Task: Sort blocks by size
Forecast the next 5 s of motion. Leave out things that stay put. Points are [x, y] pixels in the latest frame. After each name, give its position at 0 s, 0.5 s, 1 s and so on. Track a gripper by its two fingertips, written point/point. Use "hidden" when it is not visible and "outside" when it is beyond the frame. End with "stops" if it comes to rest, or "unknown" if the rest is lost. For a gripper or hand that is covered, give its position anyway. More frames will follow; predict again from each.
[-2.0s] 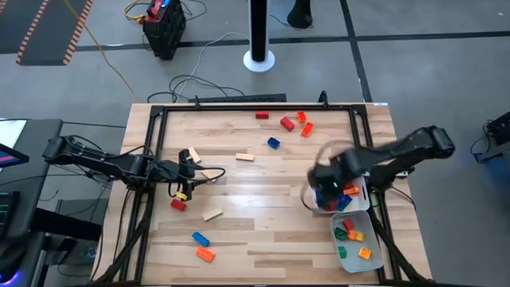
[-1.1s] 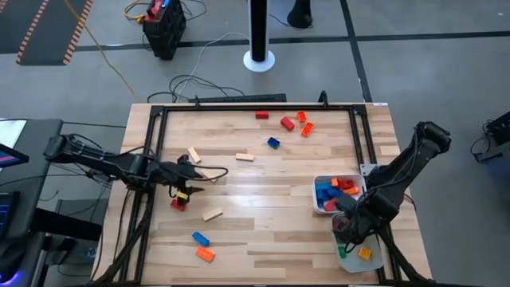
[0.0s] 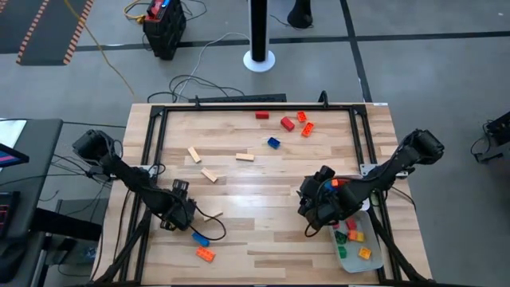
long red brick: hidden hidden [227, 192] [262, 187] [297, 182] [318, 181] [324, 183] [324, 183] hidden hidden hidden
robot's left gripper: [182, 199]/[178, 209] [189, 199]/[188, 205] [231, 188]/[231, 195] [270, 177]/[269, 184] [306, 180]/[305, 187] [324, 178]/[322, 185] [317, 166]/[315, 177] [276, 144]/[276, 155] [273, 137]/[272, 148] [279, 138]/[277, 148] [280, 142]/[277, 151]
robot's right gripper: [297, 191]/[304, 177] [300, 192]/[308, 177] [297, 193]/[305, 178] [300, 186]/[310, 173] [316, 181]/[326, 168] [323, 188]/[332, 175] [324, 189]/[333, 177] [319, 191]/[329, 178] [310, 190]/[319, 177] stops

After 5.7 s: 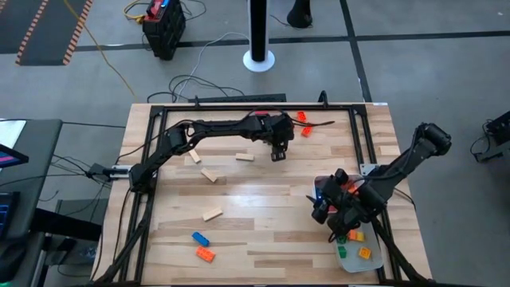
blue square brick: hidden hidden hidden hidden hidden hidden [311, 196] [327, 221] [331, 217] [325, 199] [326, 205]
robot's left gripper: [282, 136]/[284, 146] [269, 135]/[270, 145] [268, 136]/[269, 145] [269, 137]/[266, 146] [270, 143]/[269, 147] [290, 164]/[288, 167] [313, 195]/[310, 199] [332, 223]/[329, 228] [334, 217]/[332, 222] [327, 197]/[326, 202] [329, 203]/[327, 208]
robot's right gripper: [306, 196]/[315, 182] [307, 201]/[315, 186] [305, 198]/[314, 184] [305, 199]/[313, 185] [305, 200]/[313, 186] [323, 220]/[331, 206] [338, 214]/[349, 202] [344, 208]/[357, 198] [344, 217]/[356, 207] [334, 213]/[344, 201] [326, 213]/[335, 199]

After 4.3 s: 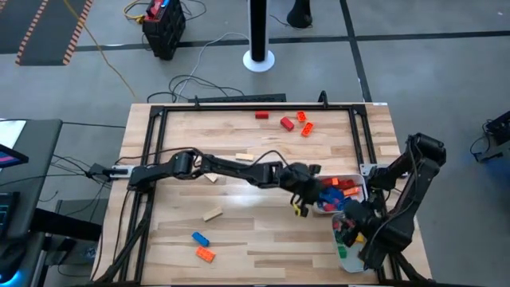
blue square brick: [325, 197] [326, 203] hidden hidden hidden [352, 245] hidden hidden [355, 248] stops
robot's left gripper: [329, 197]/[328, 201] [328, 204]/[326, 209] [330, 203]/[329, 208] [330, 204]/[328, 209] [322, 190]/[318, 204] [308, 194]/[303, 206] [305, 192]/[302, 201] [264, 180]/[263, 189] [228, 171]/[229, 180] [210, 171]/[209, 179] [210, 170]/[209, 176]
robot's right gripper: [340, 218]/[351, 206] [329, 211]/[338, 197] [325, 212]/[334, 198] [327, 206]/[330, 201] [334, 207]/[338, 202] [358, 246]/[364, 240] [353, 247]/[363, 238] [327, 209]/[335, 201] [271, 179]/[276, 169] [261, 189]/[264, 179] [263, 194]/[265, 183]

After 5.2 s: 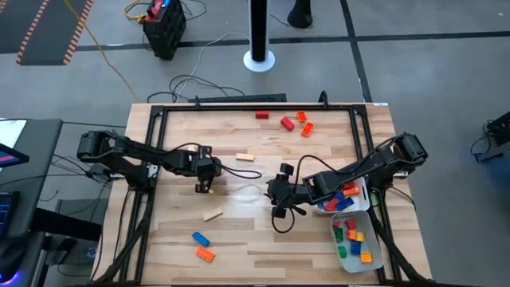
plain wooden block: hidden [215, 177] [214, 177] [217, 176] [235, 175] [245, 182] [247, 183] [248, 184] [249, 184] hidden hidden
robot's left gripper: [211, 171]/[211, 174] [215, 170]/[214, 176] [214, 169]/[213, 179] [213, 173]/[213, 178] [237, 174]/[237, 178] [244, 183]/[243, 188] [248, 185]/[247, 191] [250, 183]/[249, 189] [248, 175]/[248, 188] [244, 171]/[244, 185] [239, 171]/[239, 185]
robot's right gripper: [264, 195]/[266, 184] [265, 196]/[267, 186] [265, 198]/[267, 187] [265, 198]/[267, 187] [260, 199]/[260, 188] [253, 197]/[251, 184] [244, 190]/[246, 176] [243, 192]/[244, 179] [250, 189]/[251, 182] [306, 191]/[308, 184] [321, 194]/[328, 183]

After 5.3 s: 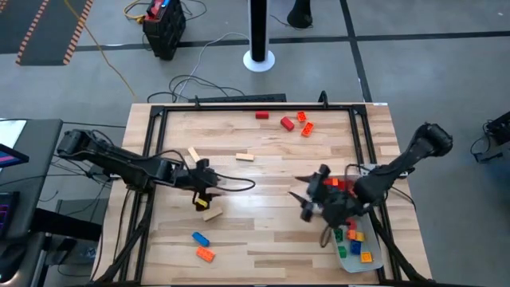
plain wooden block: [213, 214] [213, 214] [213, 214] [215, 211] [216, 210] [216, 210] [216, 210] [217, 203] [224, 194] [236, 187] [238, 189]
robot's left gripper: [220, 181]/[220, 194] [212, 200]/[213, 213] [215, 208]/[217, 218] [220, 203]/[220, 203] [218, 197]/[219, 201] [218, 197]/[219, 208] [222, 199]/[223, 210] [224, 200]/[224, 205] [231, 189]/[232, 194] [247, 186]/[246, 191] [249, 188]/[248, 194]
robot's right gripper: [289, 191]/[295, 177] [263, 192]/[269, 179] [263, 190]/[269, 177] [271, 191]/[277, 178] [274, 195]/[280, 181] [274, 199]/[279, 185] [272, 198]/[277, 184] [272, 198]/[277, 184] [273, 196]/[278, 182] [262, 204]/[263, 190] [249, 196]/[247, 187]

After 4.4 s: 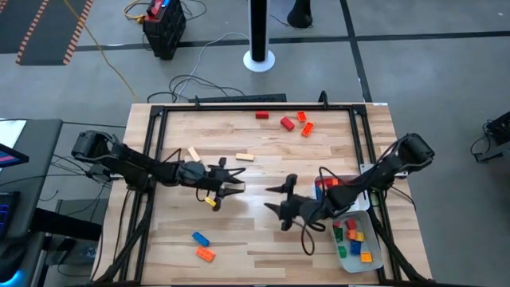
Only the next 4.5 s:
plain wooden block: [235, 187] [238, 189] [240, 191] [241, 191] hidden hidden hidden [326, 190] [326, 191] hidden
robot's left gripper: [245, 185]/[244, 191] [249, 188]/[248, 193] [248, 191]/[247, 197] [248, 193]/[246, 199] [249, 192]/[247, 198] [248, 186]/[245, 197] [240, 187]/[238, 198] [230, 201]/[226, 212] [217, 213]/[212, 223] [206, 227]/[201, 238]
robot's right gripper: [264, 202]/[266, 187] [251, 197]/[249, 188] [245, 195]/[243, 187] [242, 197]/[240, 191] [241, 196]/[240, 193] [253, 194]/[253, 191] [303, 192]/[305, 187] [330, 201]/[333, 195] [330, 186]/[338, 178] [322, 181]/[329, 172]

